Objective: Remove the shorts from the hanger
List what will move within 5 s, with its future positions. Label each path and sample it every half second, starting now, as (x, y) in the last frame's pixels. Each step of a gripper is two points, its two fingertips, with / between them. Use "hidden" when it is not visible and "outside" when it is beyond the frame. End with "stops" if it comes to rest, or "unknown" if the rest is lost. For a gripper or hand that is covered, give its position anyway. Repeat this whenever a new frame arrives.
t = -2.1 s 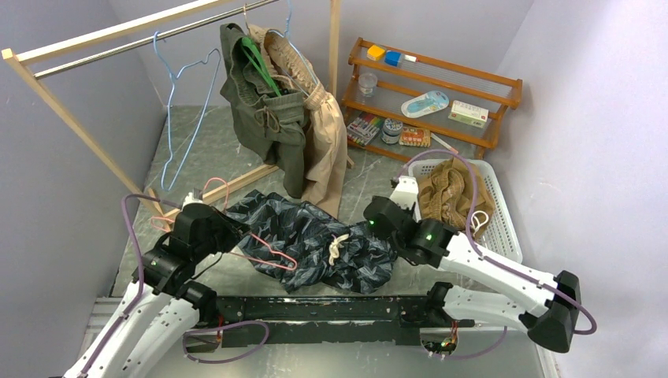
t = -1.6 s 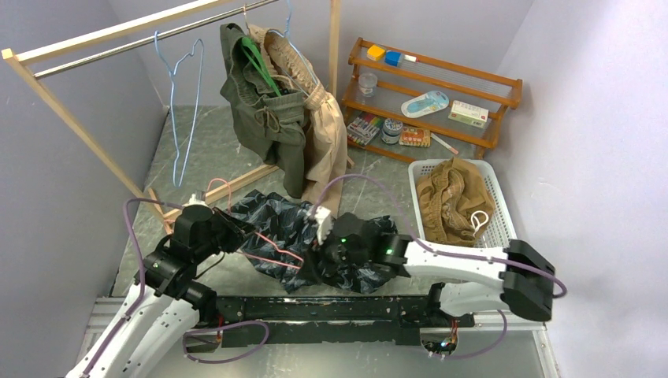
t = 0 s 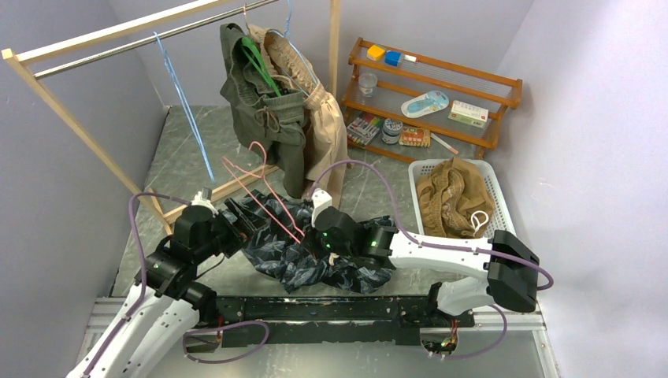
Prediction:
pink wire hanger: (261, 194) (256, 167) (239, 130) (216, 90) (205, 81) (204, 79) (221, 95) (216, 93) (215, 96) (216, 94) (220, 96)
robot's left gripper: (250, 237)/(267, 220) (245, 241)/(264, 223) (245, 242)/(264, 224) (245, 244)/(266, 225) (245, 243)/(264, 224) (245, 244)/(264, 224) (241, 242)/(262, 223) (230, 237)/(255, 220) (239, 246)/(262, 228) stops
robot's right gripper: (303, 242)/(303, 242) (301, 217)/(301, 217) (286, 188)/(286, 188) (263, 158)/(263, 158) (249, 149)/(249, 149) (247, 151)/(247, 151) (263, 176)/(275, 169) (322, 224)/(345, 217) (325, 219)/(350, 218) (325, 229)/(348, 240) (331, 238)/(346, 244)

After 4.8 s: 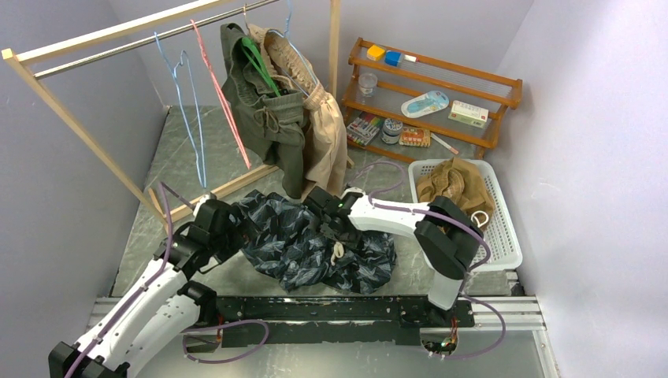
dark patterned shorts: (313, 243) (313, 240) (313, 236) (308, 244) (306, 249) (304, 247) (332, 241) (385, 192) (433, 169) (456, 175) (458, 190)
robot's right gripper: (319, 230)/(346, 242) (345, 241)/(348, 243) (358, 210)/(360, 210) (330, 242)/(334, 241) (312, 246)/(339, 241) (306, 251)/(334, 246) (359, 239)/(359, 239) (398, 178)/(399, 178) (452, 150)/(453, 150) (503, 158)/(504, 158) (476, 181)/(477, 182)

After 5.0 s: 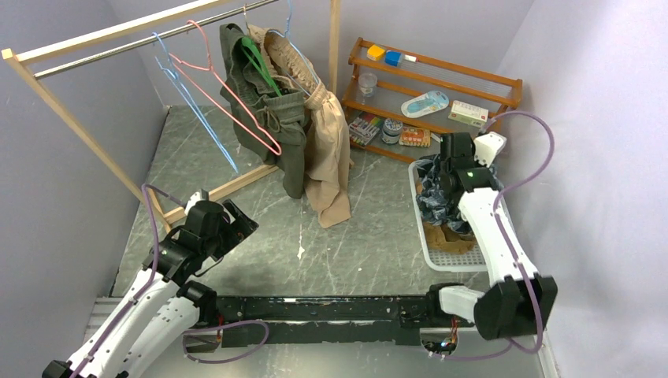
robot's left gripper: (233, 242)/(256, 224) (233, 243)/(256, 224) (234, 243)/(256, 225) (234, 243)/(256, 225) (234, 244)/(257, 226) (235, 244)/(258, 226) (234, 243)/(257, 226) (218, 214)/(247, 203) (202, 206)/(234, 196) stops
robot's right gripper: (473, 183)/(473, 183) (458, 179)/(459, 179) (443, 189)/(453, 193) (446, 170)/(466, 181) (447, 160)/(469, 171) (427, 190)/(444, 197) (434, 149)/(459, 161) (362, 197)/(381, 197) (307, 171)/(328, 162) (295, 134)/(314, 128) (278, 117)/(295, 112)

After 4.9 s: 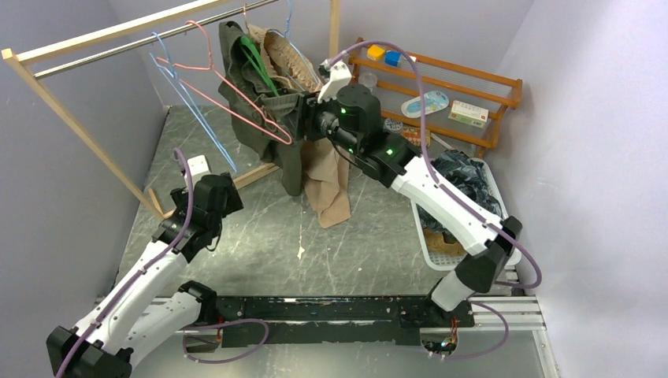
olive green shorts: (262, 105) (249, 101) (236, 97) (245, 98) (255, 98) (255, 98) (253, 98) (249, 96) (248, 94) (245, 91) (249, 94)
green plastic hanger: (258, 63) (249, 60) (241, 57) (246, 56) (252, 55) (252, 56) (250, 57) (250, 57) (251, 57) (250, 54) (256, 61)
robot's right gripper: (282, 118)/(300, 113) (272, 116)/(296, 108) (274, 112)/(284, 108) (275, 107)/(277, 106) (274, 104)/(276, 103) (271, 109)/(277, 106) (264, 116)/(288, 107) (273, 113)/(274, 113) (277, 110)/(279, 109) (272, 103)/(273, 102) (280, 112)/(282, 111)

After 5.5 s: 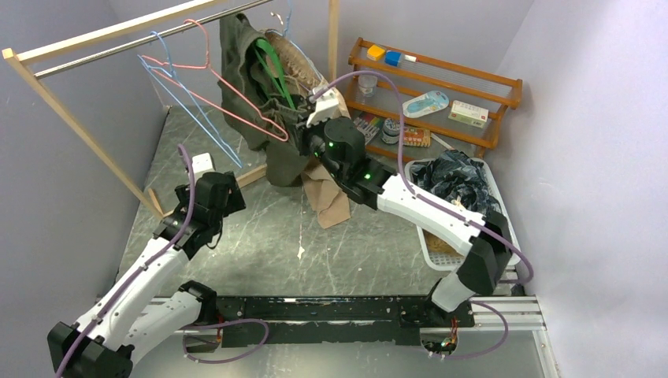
olive green shorts: (264, 102) (283, 158) (299, 207) (299, 221) (295, 223) (294, 229) (295, 235) (295, 237) (297, 240) (300, 242) (300, 246)
green plastic hanger: (271, 69) (293, 130) (307, 187) (292, 211) (286, 219) (284, 227) (286, 232) (285, 235) (284, 238) (287, 239) (286, 245)
robot's left gripper: (202, 203)/(233, 194) (202, 203)/(233, 193) (224, 213)/(251, 202) (241, 227)/(262, 213) (248, 229)/(266, 217) (252, 234)/(253, 234) (253, 236)/(253, 235) (251, 238)/(252, 238) (245, 236)/(247, 235) (248, 231)/(249, 230) (237, 229)/(238, 229)
robot's right gripper: (290, 123)/(292, 123) (313, 175)/(315, 174) (334, 226)/(336, 226) (325, 246)/(326, 245) (320, 253)/(321, 252) (319, 271)/(322, 267) (311, 266)/(324, 253) (285, 240)/(295, 232) (290, 243)/(290, 243) (295, 248)/(295, 247) (306, 266)/(306, 265)

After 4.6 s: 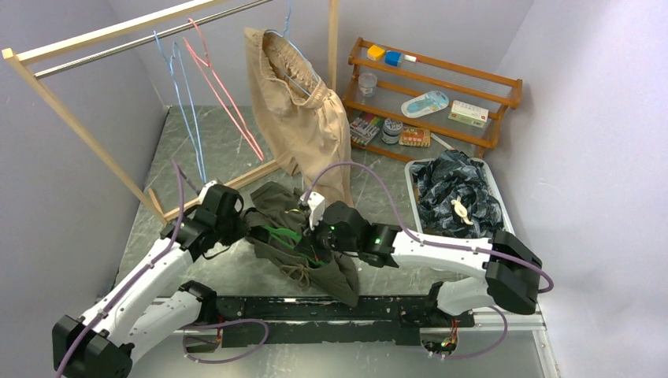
olive green shorts: (301, 242) (300, 248) (299, 249) (296, 248) (296, 247) (295, 247) (293, 248) stops
green plastic hanger: (288, 239) (285, 247) (280, 241) (280, 233) (292, 225) (289, 217) (285, 216) (277, 223) (270, 229) (268, 234) (265, 237)
robot's left gripper: (245, 230)/(246, 230) (235, 228)/(236, 228) (222, 223)/(223, 222) (220, 221)/(221, 220) (233, 221)/(236, 218) (243, 223)/(255, 217) (252, 229)/(262, 223) (263, 226)/(270, 221) (268, 224)/(273, 216) (257, 217)/(264, 206) (259, 215)/(261, 211)
robot's right gripper: (296, 249)/(296, 249) (306, 267)/(306, 267) (312, 260)/(312, 260) (313, 263)/(313, 263) (317, 247)/(318, 246) (304, 238)/(304, 238) (304, 237)/(304, 237) (290, 241)/(290, 240) (287, 244)/(287, 244) (287, 245)/(287, 245) (286, 251)/(286, 251)

